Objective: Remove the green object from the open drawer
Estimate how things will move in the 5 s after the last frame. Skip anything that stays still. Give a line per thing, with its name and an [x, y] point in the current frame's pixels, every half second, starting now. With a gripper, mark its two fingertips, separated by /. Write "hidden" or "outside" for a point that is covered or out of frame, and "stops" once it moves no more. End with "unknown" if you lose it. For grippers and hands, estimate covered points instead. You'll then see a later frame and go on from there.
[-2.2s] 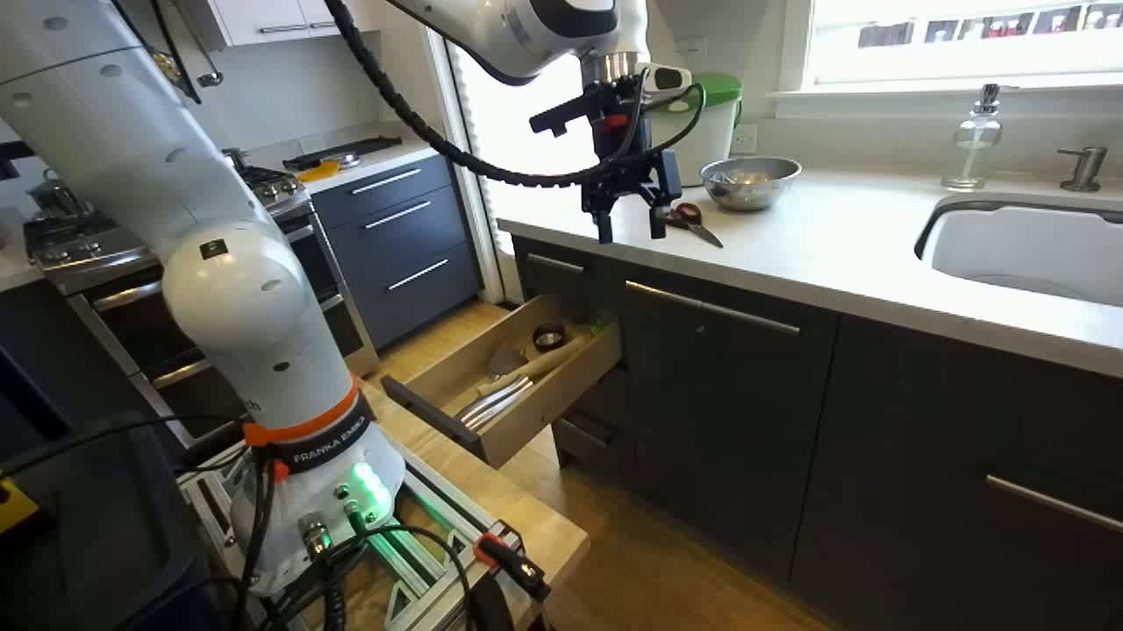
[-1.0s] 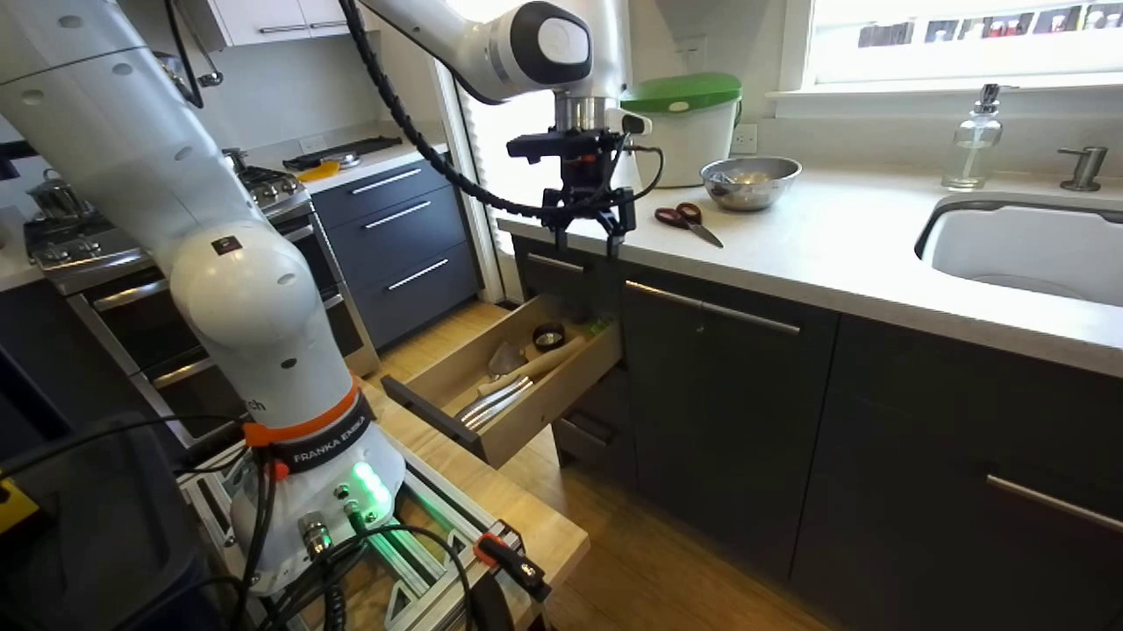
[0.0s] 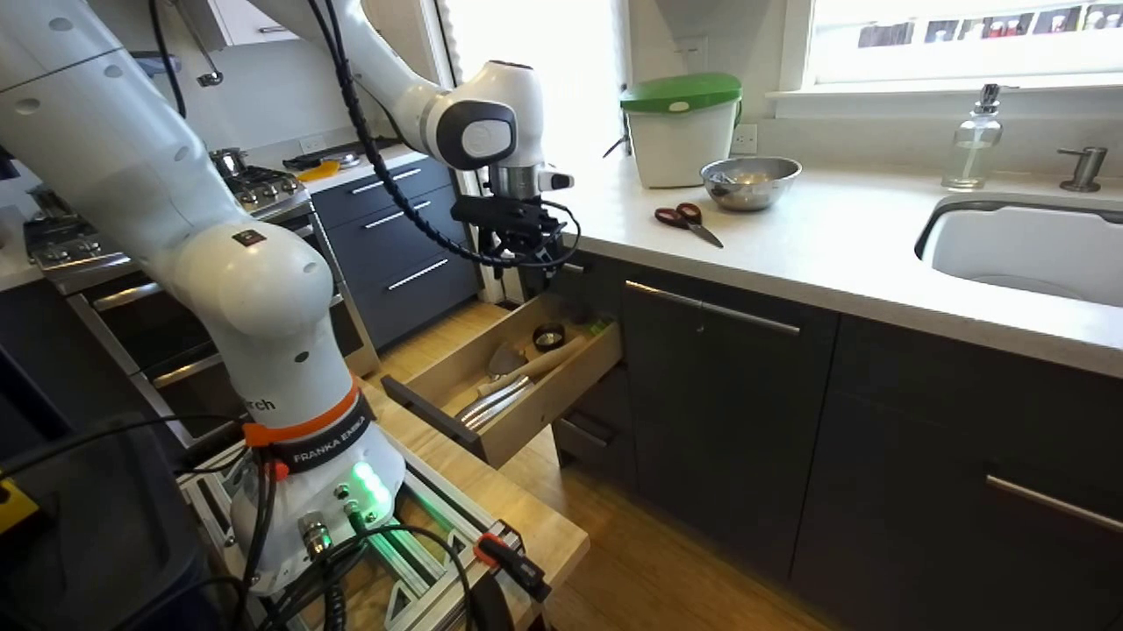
gripper: [544, 287]/[501, 278] [529, 292]/[487, 280] [501, 302]/[466, 282] [522, 302]/[489, 283] [538, 305]/[509, 289] [541, 304]/[511, 288] [558, 301]/[528, 286] [579, 319]/[550, 304] [582, 331]/[553, 316] [591, 326]/[562, 311] [595, 318]/[567, 303]

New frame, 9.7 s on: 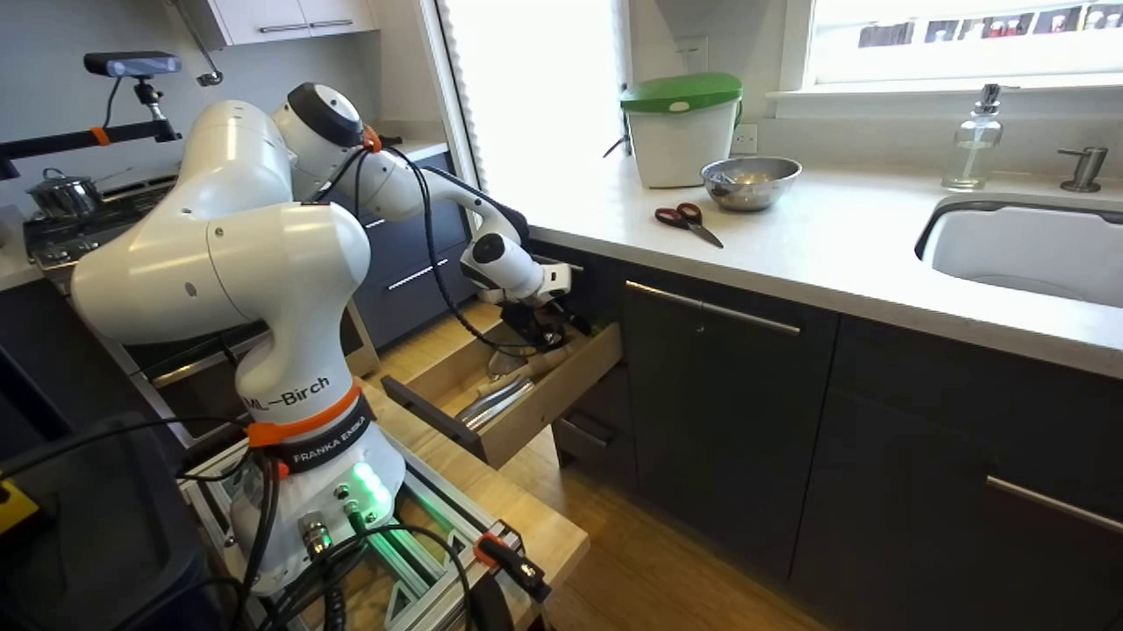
small green object: [598, 326] [598, 326] [598, 326] hidden hidden hidden hidden [567, 331] [561, 323] [555, 312] [545, 296]
gripper: [586, 330]/[566, 315] [595, 335]/[574, 319] [600, 334]/[580, 319] [606, 335]/[586, 321] [604, 332]/[593, 324] [604, 335]/[593, 326] [589, 342]/[578, 332] [578, 342]/[566, 332] [571, 332]/[559, 320] [549, 326]/[537, 313] [523, 306]/[508, 293]

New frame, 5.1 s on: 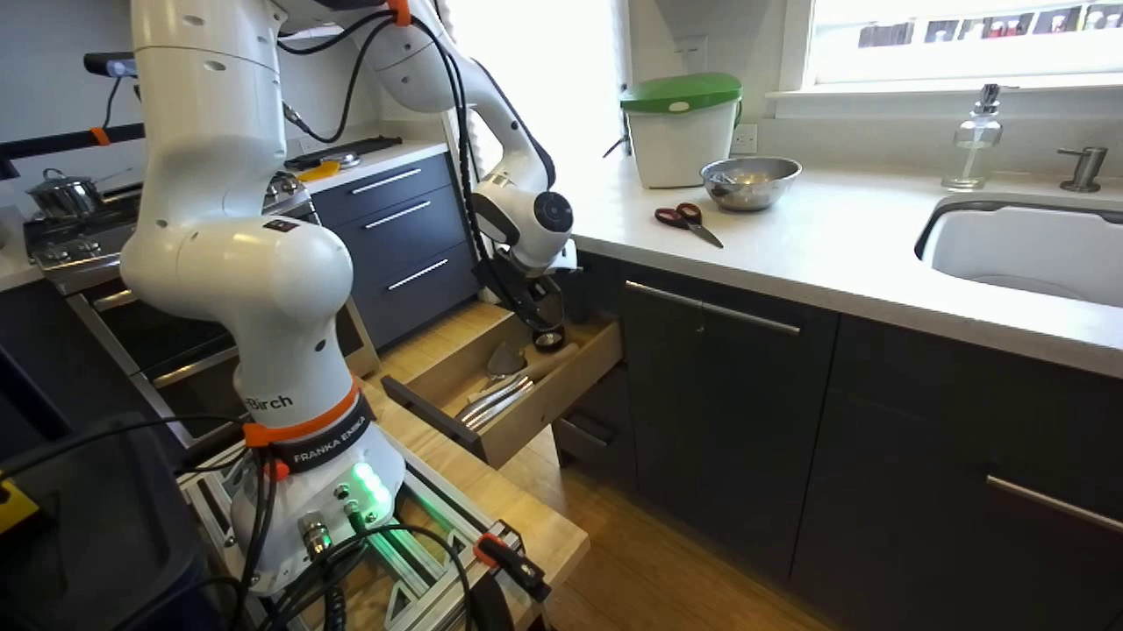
small green object: [542, 291] hidden hidden hidden hidden hidden hidden [623, 123] [619, 131] [613, 138] [612, 151]
gripper: [518, 297]/[504, 283] [509, 259]/[494, 244] [509, 222]/[495, 208] [518, 190]/[502, 176] [533, 173]/[515, 163] [580, 159]/[559, 152] [619, 153]/[597, 150] [634, 131]/[611, 133] [627, 143]/[605, 145] [621, 148]/[599, 150] [625, 163]/[604, 165]

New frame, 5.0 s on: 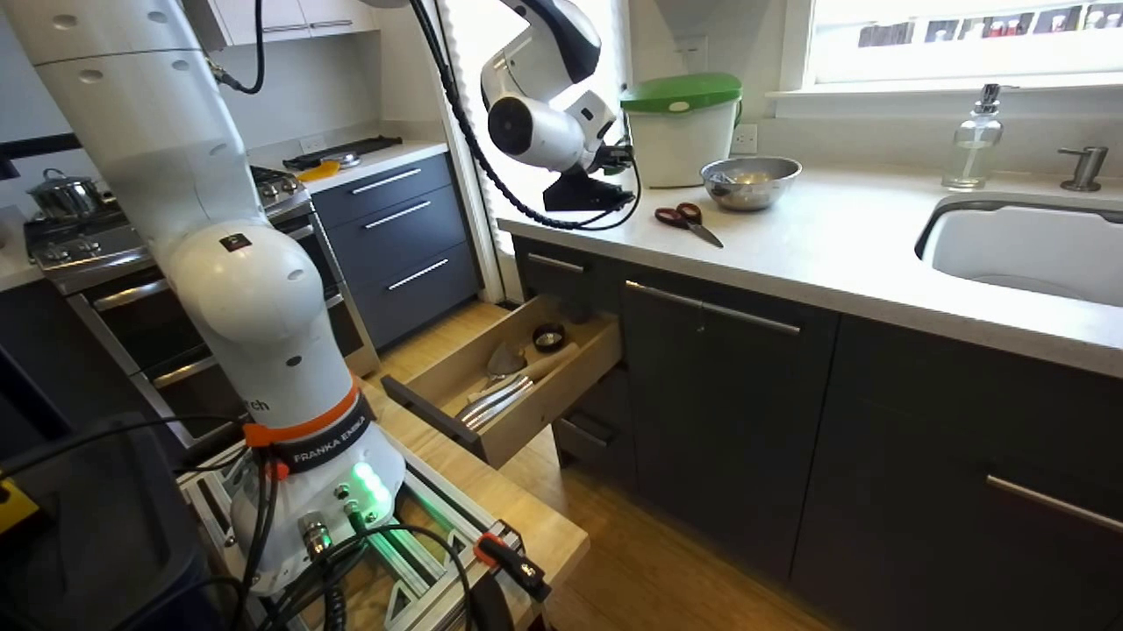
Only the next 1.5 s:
small green object: [612, 151] hidden hidden [616, 207]
gripper: [625, 163]/[604, 165] [612, 191]/[592, 192] [605, 208]/[586, 209] [612, 204]/[578, 208]

